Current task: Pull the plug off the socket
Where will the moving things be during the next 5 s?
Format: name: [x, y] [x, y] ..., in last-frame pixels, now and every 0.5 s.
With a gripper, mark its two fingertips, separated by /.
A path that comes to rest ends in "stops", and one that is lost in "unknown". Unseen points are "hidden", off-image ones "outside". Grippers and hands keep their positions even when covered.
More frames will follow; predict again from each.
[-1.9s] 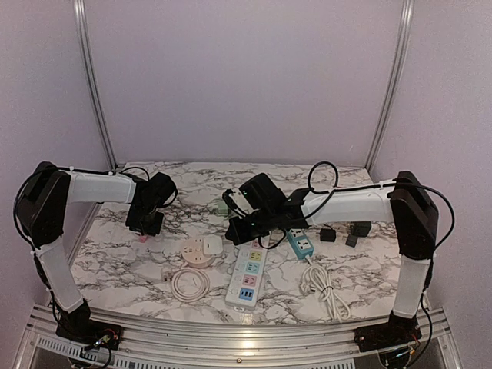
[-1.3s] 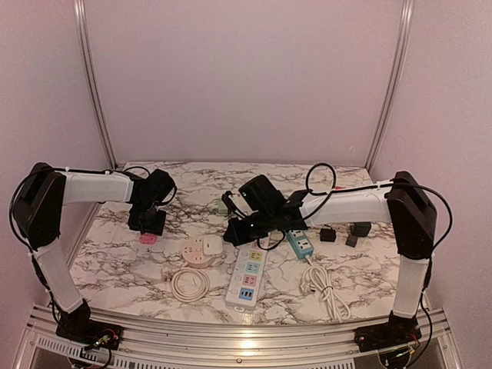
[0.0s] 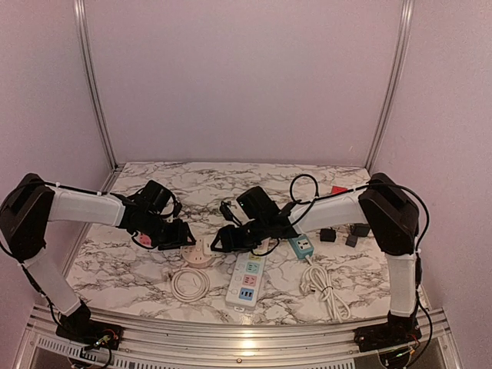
robot's right gripper: [213, 248]/[225, 248] [210, 246]/[222, 247] [211, 244]/[220, 246] [209, 242]/[216, 244] [208, 247]/[214, 248] [208, 243]/[212, 244] stops

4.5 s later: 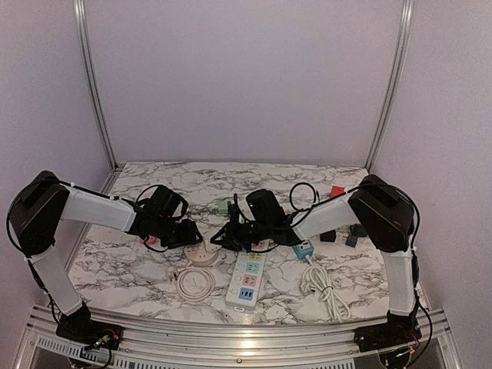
white plug adapter: [214, 243] [214, 242] [215, 242] [214, 238] [203, 193] [248, 186] hidden hidden hidden hidden [292, 197]
robot's left gripper: [188, 244]/[201, 242] [190, 244]/[203, 242] [191, 244]/[204, 242] [191, 244]/[204, 242] [191, 244]/[204, 242] [192, 237]/[210, 235] [187, 214]/[213, 209] [181, 209]/[207, 204] stops
robot's right gripper: [211, 241]/[213, 243] [212, 240]/[214, 242] [213, 240]/[215, 242] [211, 237]/[213, 240] [203, 196]/[205, 198] [249, 187]/[252, 188] [278, 169]/[282, 169] [294, 181]/[297, 179] [296, 191]/[299, 189] [294, 194]/[300, 191] [288, 197]/[298, 192]

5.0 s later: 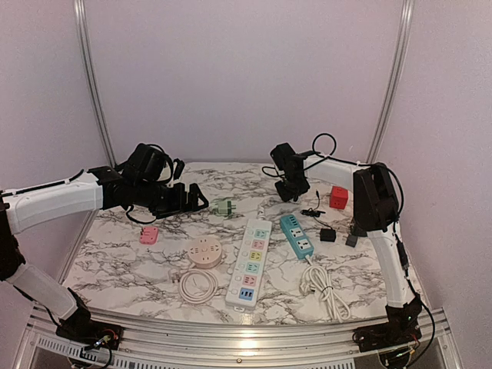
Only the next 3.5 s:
robot's left gripper: [182, 210]/[208, 204] [179, 208]/[206, 203] [137, 190]/[165, 183] [106, 203]/[134, 198] [93, 210]/[121, 206] [89, 214]/[116, 210] [93, 207]/[118, 204] [97, 204]/[122, 201]
robot's right gripper: [287, 197]/[298, 192] [280, 185]/[301, 179] [306, 172]/[333, 168] [349, 194]/[378, 196] [374, 210]/[401, 215] [360, 218]/[386, 219] [358, 204]/[384, 204] [356, 203]/[382, 201]

